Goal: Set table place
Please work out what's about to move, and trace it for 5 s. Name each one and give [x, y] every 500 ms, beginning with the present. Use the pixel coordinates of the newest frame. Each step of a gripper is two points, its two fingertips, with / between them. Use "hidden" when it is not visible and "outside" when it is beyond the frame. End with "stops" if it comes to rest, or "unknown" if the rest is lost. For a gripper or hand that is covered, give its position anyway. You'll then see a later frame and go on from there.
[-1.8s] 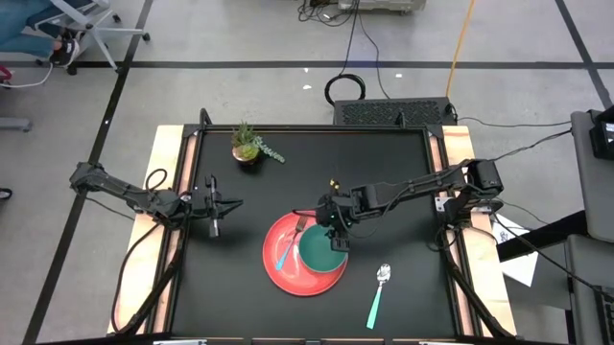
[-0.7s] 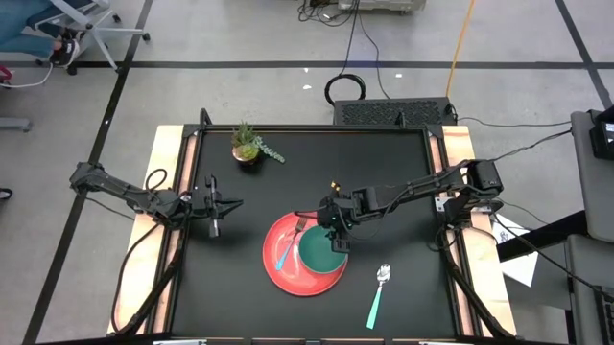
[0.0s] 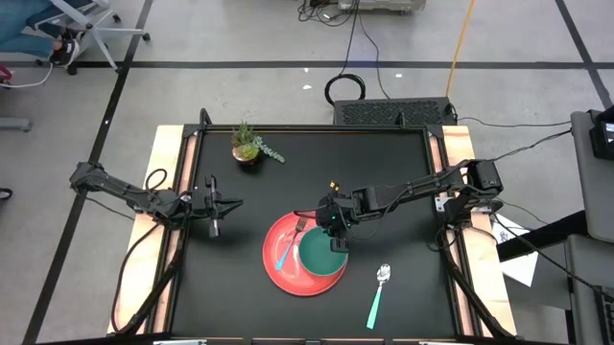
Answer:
green bowl: [322, 251] [324, 245] [319, 247] [314, 249] [312, 251] [308, 251] [309, 252] stops
right gripper: [328, 230]/[329, 234] [328, 224]/[329, 228] [324, 226]/[325, 229] [320, 227]/[321, 231] [316, 229]/[317, 233] [312, 229]/[313, 233] [313, 230]/[314, 234] [313, 230]/[314, 234] [313, 234]/[314, 238] [312, 231]/[314, 240] [311, 228]/[314, 243]

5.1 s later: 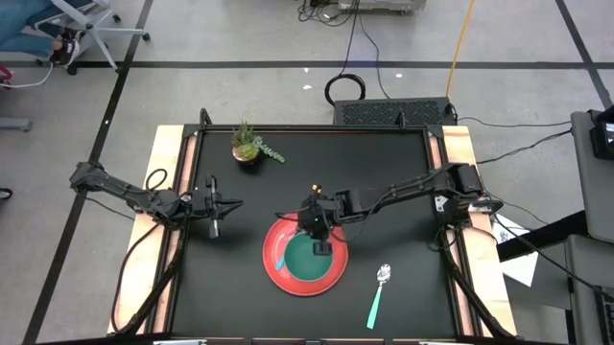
right gripper: [311, 227]/[314, 243] [318, 230]/[323, 246] [326, 231]/[330, 244] [334, 233]/[337, 241] [342, 232]/[343, 236] [351, 221]/[352, 224] [360, 218]/[360, 221] [366, 229]/[367, 232] [373, 240]/[374, 243] [376, 253]/[377, 256] [375, 267]/[377, 270]

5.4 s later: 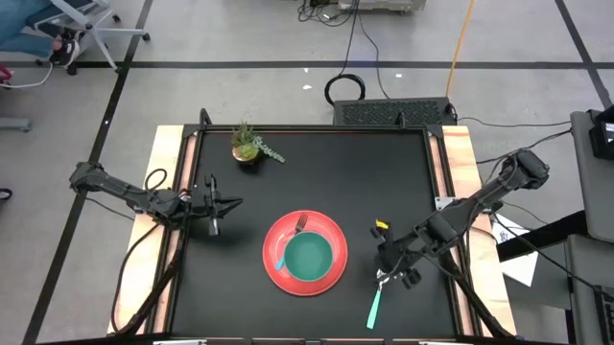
spoon with mint handle: [378, 296] [378, 296] [378, 296] [378, 296] [378, 296] [378, 296] [379, 297] [375, 297] [371, 296] [364, 279] [357, 263]
right gripper: [375, 279]/[377, 282] [376, 294]/[381, 299] [375, 298]/[387, 308] [371, 298]/[388, 311] [369, 299]/[385, 311] [369, 300]/[384, 311] [374, 302]/[380, 307] [371, 301]/[376, 305] [367, 299]/[372, 302] [363, 277]/[367, 281] [356, 260]/[359, 264]

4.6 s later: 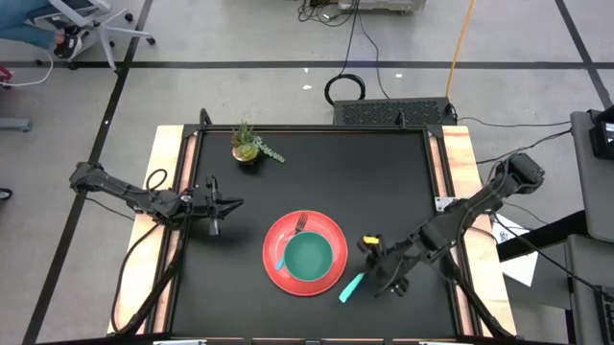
spoon with mint handle: [363, 275] [356, 260] [352, 243] [357, 236] [362, 224] [361, 221] [355, 225] [341, 234] [328, 243] [317, 247] [311, 248]
right gripper: [362, 272]/[366, 276] [355, 257]/[358, 262] [349, 241]/[351, 245] [352, 234]/[354, 239] [355, 221]/[355, 226] [354, 217]/[354, 222] [349, 221]/[349, 226] [335, 230]/[336, 235] [322, 239]/[323, 245] [311, 243]/[312, 249] [305, 244]/[306, 250]

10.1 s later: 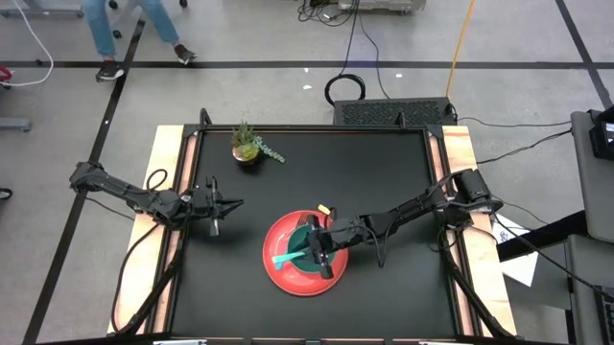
right gripper: [293, 245]/[297, 263] [295, 246]/[300, 263] [314, 237]/[319, 248] [332, 219]/[335, 230] [332, 218]/[334, 228] [331, 216]/[334, 226] [331, 215]/[334, 224] [340, 210]/[341, 215] [351, 205]/[352, 208] [359, 199]/[359, 202] [368, 196]/[368, 199]

